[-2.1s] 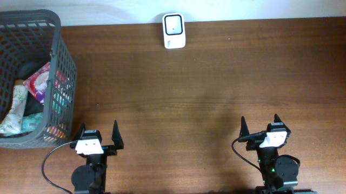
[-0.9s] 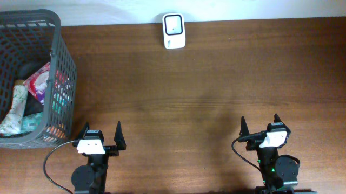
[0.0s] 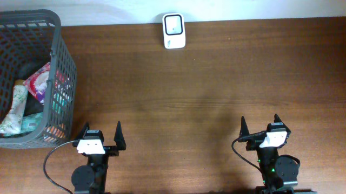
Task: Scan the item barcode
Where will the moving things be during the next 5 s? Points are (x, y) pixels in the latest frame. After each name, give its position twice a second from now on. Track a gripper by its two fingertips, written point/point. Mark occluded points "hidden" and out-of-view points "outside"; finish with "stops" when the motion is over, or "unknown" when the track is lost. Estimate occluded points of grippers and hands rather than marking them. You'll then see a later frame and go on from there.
red and purple pack: (46, 82) (46, 82) (46, 82) (46, 82) (46, 82) (44, 71) (32, 32) (59, 27) (131, 59) (198, 89) (198, 89)
robot's left gripper: (89, 122)/(118, 122) (89, 120)/(126, 133) (40, 65)/(83, 62) (1, 73)/(29, 55) (26, 100)/(43, 85) (41, 88)/(41, 88) outside (103, 21)/(103, 21) (195, 77)/(195, 77) (159, 50)/(190, 51) outside/(25, 32)

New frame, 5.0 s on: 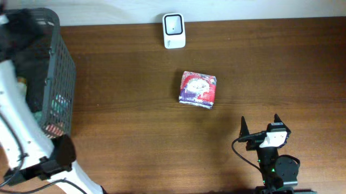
red and purple pack: (198, 89) (198, 89) (198, 89) (198, 89) (198, 89) (198, 89) (205, 91) (210, 93) stops
white tube with gold cap: (16, 104) (16, 104) (14, 89) (12, 75) (10, 60) (145, 63) (164, 82) (176, 93) stops
robot's left gripper: (5, 50)/(36, 29) (6, 98)/(32, 87) (7, 100)/(32, 99) (20, 103)/(20, 103) outside (146, 60)/(146, 60) (171, 84)/(174, 84) (175, 78)/(188, 78) (33, 48)/(66, 36) (3, 112)/(26, 90) (22, 135)/(36, 112)

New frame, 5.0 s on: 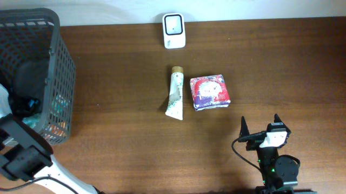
teal soft packet: (27, 124) hidden (0, 47) (111, 45) (163, 85) (163, 96) stops
small green tissue pack: (59, 103) (59, 103) (59, 103) (59, 103) (59, 103) (59, 103) (59, 103) (59, 103) (54, 99) (45, 80) (105, 66)
robot's left gripper: (22, 135)/(36, 112) (32, 126)/(32, 126) outside (131, 52)/(132, 52) (159, 92)/(164, 92) (117, 45)/(143, 41) outside (27, 101)/(48, 95) (48, 103)/(57, 102) (8, 64)/(8, 64) (93, 50)/(93, 50)

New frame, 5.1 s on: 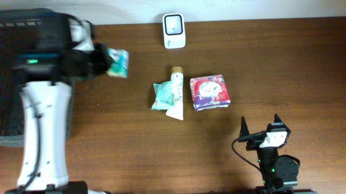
small green tissue pack: (117, 63) (132, 83) (144, 100) stops
small orange tissue pack: hidden hidden hidden hidden (55, 131) (54, 130) (32, 96) (49, 54) (127, 75) (131, 86) (133, 87)
robot's left gripper: (113, 61)/(113, 61) (138, 90)/(140, 90) (98, 31)/(124, 26) outside/(11, 68) (34, 124)/(46, 99) (52, 133)/(55, 125) (19, 96)/(19, 96) (58, 24)/(58, 24) (130, 62)/(130, 62) (121, 81)/(140, 83) (84, 76)/(118, 71)

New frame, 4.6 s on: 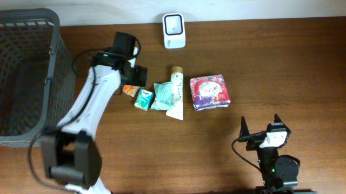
red and purple pack: (210, 93) (210, 93) (210, 93) (210, 93) (210, 93) (210, 93) (225, 93) (234, 92) (213, 92) (213, 92) (204, 76)
robot's left gripper: (116, 75)/(141, 78) (85, 80)/(118, 75) stops
robot's right gripper: (245, 118)/(273, 115) (245, 118)/(273, 115) (239, 129)/(262, 110) (239, 86)/(268, 75) (226, 84)/(242, 88) (213, 94)/(218, 95) (245, 81)/(245, 81) (230, 87)/(241, 85) (206, 78)/(230, 76) (226, 82)/(236, 87) (218, 85)/(218, 85)

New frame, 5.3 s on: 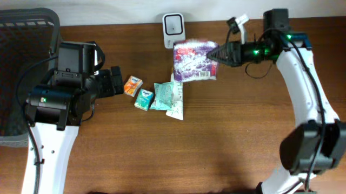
red and purple pack: (196, 60) (194, 57) (192, 66) (256, 85) (243, 91) (228, 91) (203, 63) (179, 22) (218, 24) (288, 32) (310, 54)
robot's right gripper: (209, 55)/(209, 55) (208, 52)/(208, 52) (206, 62)/(206, 62) (258, 76)/(259, 76) (197, 74)/(217, 75) (234, 79)/(250, 84) (208, 74)/(208, 74) (178, 24)/(178, 24) (197, 21)/(197, 21) (319, 50)/(320, 51) (296, 38)/(300, 56)

